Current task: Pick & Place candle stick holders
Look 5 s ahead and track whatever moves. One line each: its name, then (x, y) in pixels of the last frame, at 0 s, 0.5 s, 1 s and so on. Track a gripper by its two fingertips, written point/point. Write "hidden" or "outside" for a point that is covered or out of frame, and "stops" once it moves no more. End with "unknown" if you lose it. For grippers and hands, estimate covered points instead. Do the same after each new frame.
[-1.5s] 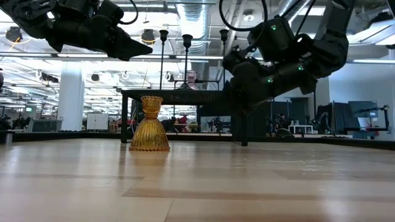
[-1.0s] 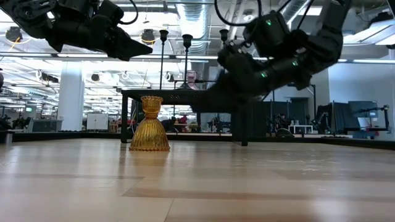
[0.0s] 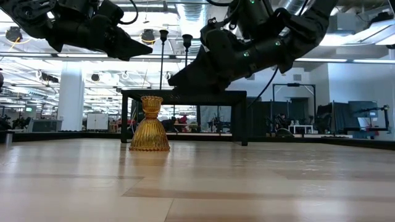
amber glass candlestick holder: (150, 125) (150, 125) (150, 125) (171, 125) (191, 126) (206, 126) (211, 126) stops
robot's left gripper: (151, 51)/(151, 51) (151, 51)/(151, 51) (138, 71)/(138, 70) (131, 118)/(131, 118) (164, 128)/(164, 128) (194, 123)/(193, 123) (178, 92)/(178, 92) (176, 94)/(176, 94) (174, 97)/(173, 97) stops
robot's right gripper: (170, 82)/(174, 90) (170, 83)/(176, 92) (170, 89)/(176, 96) (182, 64)/(183, 65) (188, 73)/(188, 73) (226, 81)/(226, 81) (234, 116)/(234, 116) (230, 116)/(234, 117) (225, 113)/(233, 114) (215, 104)/(226, 109) (216, 106)/(225, 114)

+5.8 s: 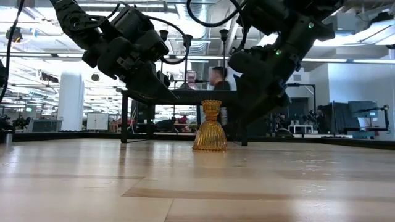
amber glass candlestick holder: (211, 126) (211, 126) (206, 126) (187, 125) (185, 125) (188, 126) (190, 125) (191, 125) (190, 123) (191, 124) (196, 126)
robot's left gripper: (173, 98)/(172, 98) (173, 98)/(172, 98) (173, 98)/(172, 98) (172, 98)/(172, 98) (168, 121)/(167, 121) (171, 132)/(171, 132) stops
robot's right gripper: (231, 121)/(242, 125) (218, 113)/(231, 121) (207, 103)/(220, 113) (191, 125)/(204, 135) (183, 114)/(194, 123) (176, 106)/(187, 116) (179, 109)/(186, 115) (180, 108)/(187, 114) (179, 108)/(186, 114) (180, 108)/(187, 115) (184, 114)/(193, 123)

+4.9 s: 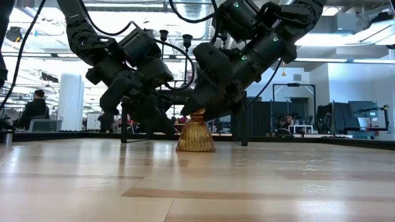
amber glass candlestick holder: (196, 126) (196, 126) (196, 123) (212, 94) (218, 80) (223, 71) (218, 76) (216, 78) stops
robot's left gripper: (172, 132)/(171, 132) (172, 132)/(172, 132) (172, 132)/(171, 132) (171, 133)/(171, 133) (171, 133)/(171, 133) (171, 133)/(171, 133) (171, 133)/(171, 133) (171, 133)/(171, 133) (171, 133)/(171, 133) (171, 133)/(171, 133) (163, 114)/(163, 114)
robot's right gripper: (183, 113)/(192, 121) (184, 114)/(192, 122) (184, 113)/(190, 119) (196, 85)/(200, 92) (209, 53)/(213, 59) (211, 60)/(216, 65) (207, 70)/(212, 73) (207, 71)/(212, 74) (210, 71)/(219, 77) (220, 52)/(228, 58) (243, 36)/(245, 38)

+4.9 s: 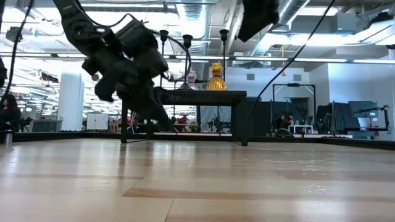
pale green glass candlestick holder: hidden hidden hidden hidden hidden hidden hidden hidden (80, 121) (137, 123) (141, 123)
robot's left gripper: (167, 122)/(167, 122) (105, 78)/(105, 78) (10, 90)/(10, 90) outside outside outside outside outside (70, 80)/(70, 80) (128, 84)/(128, 84) (110, 109)/(110, 109)
robot's right gripper: (238, 39)/(242, 42) (264, 47)/(264, 48) (258, 66)/(258, 66) (251, 67)/(251, 67) (238, 50)/(238, 50) stops

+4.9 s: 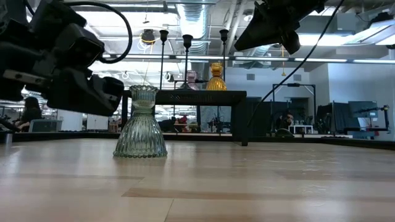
pale green glass candlestick holder: (141, 123) (141, 123) (141, 123) (144, 123) (146, 123) (148, 123) (151, 123) (151, 115) (148, 92) (153, 56) (157, 59)
robot's left gripper: (110, 109)/(110, 109) (119, 101)/(113, 101) (137, 92)/(112, 85) (147, 103)/(125, 99) (169, 114)/(152, 110) (171, 112)/(156, 109) (171, 113)/(162, 110) (170, 112)/(163, 110) (165, 81)/(161, 78) (158, 54)/(159, 51) (161, 54)/(165, 54)

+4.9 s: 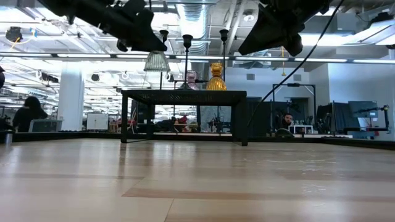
pale green glass candlestick holder: (157, 55) (156, 76) stops
robot's left gripper: (161, 52)/(164, 51) (159, 76)/(164, 75) (160, 79)/(165, 77) (160, 78)/(166, 76) (162, 73)/(170, 70) (159, 49)/(166, 45) (163, 33)/(164, 26) (146, 35)/(146, 35) (122, 41)/(122, 41) (119, 65)/(119, 65) (112, 81)/(112, 81)
robot's right gripper: (240, 52)/(240, 52) (241, 53)/(241, 53) (241, 53)/(241, 53) (242, 55)/(242, 55) (242, 55)/(242, 55) (242, 55)/(242, 55) (244, 53)/(244, 53) (248, 52)/(248, 52) (279, 27)/(279, 27) (302, 19)/(302, 19) (305, 27)/(305, 27)

